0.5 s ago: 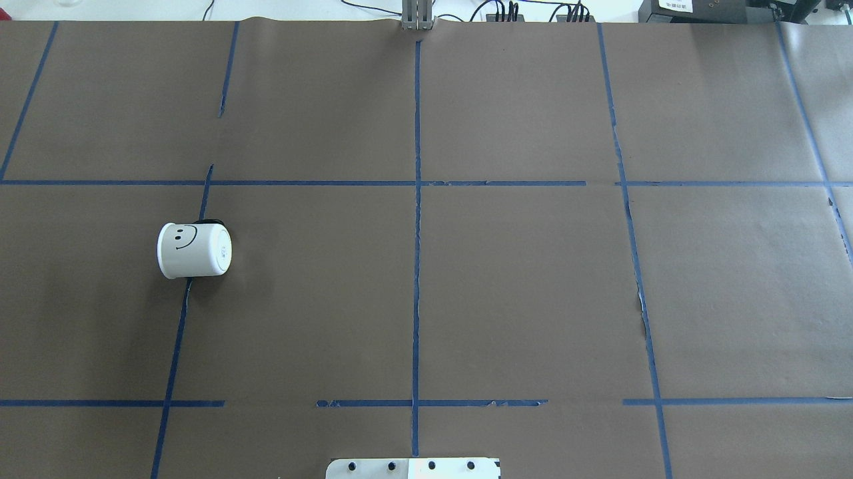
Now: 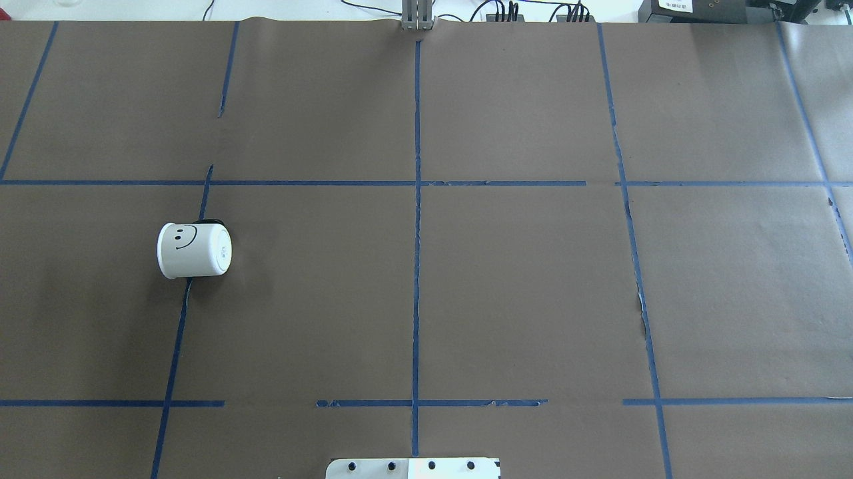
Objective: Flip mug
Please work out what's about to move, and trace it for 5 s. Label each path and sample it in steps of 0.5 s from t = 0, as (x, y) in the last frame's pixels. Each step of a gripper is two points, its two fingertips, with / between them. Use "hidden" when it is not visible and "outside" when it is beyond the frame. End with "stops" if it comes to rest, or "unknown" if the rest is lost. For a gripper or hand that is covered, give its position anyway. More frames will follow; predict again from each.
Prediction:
white smiley mug: (195, 249) (195, 249) (195, 249) (195, 249) (195, 249) (195, 249) (201, 248) (230, 243) (278, 230) (326, 218) (368, 226)
black robot gripper: outside outside outside (80, 186)/(38, 197) (149, 223)/(121, 239) (179, 223)/(165, 238) (203, 229)/(191, 241) (236, 233)/(227, 239) (284, 222)/(276, 227) (331, 210)/(325, 215) (378, 217)/(372, 222)

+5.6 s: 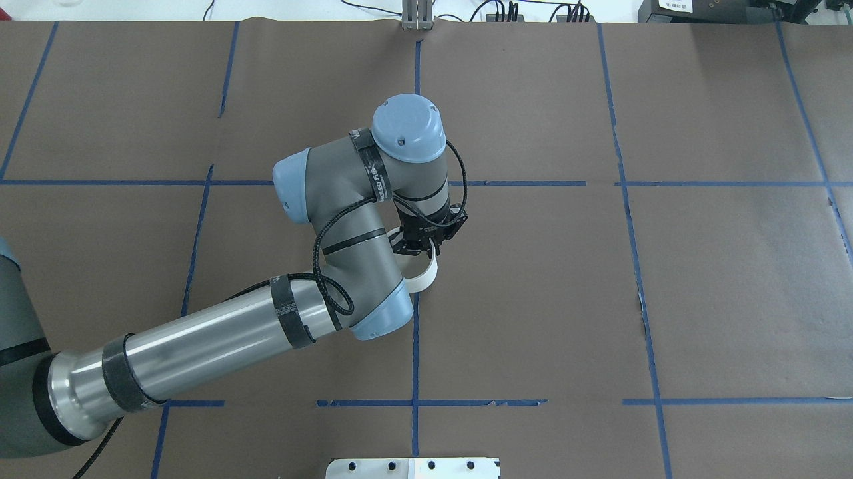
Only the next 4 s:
black robot gripper: (431, 253)/(424, 257) (435, 238)/(420, 249) (343, 164)/(324, 178) (176, 134)/(160, 144) outside outside outside outside outside

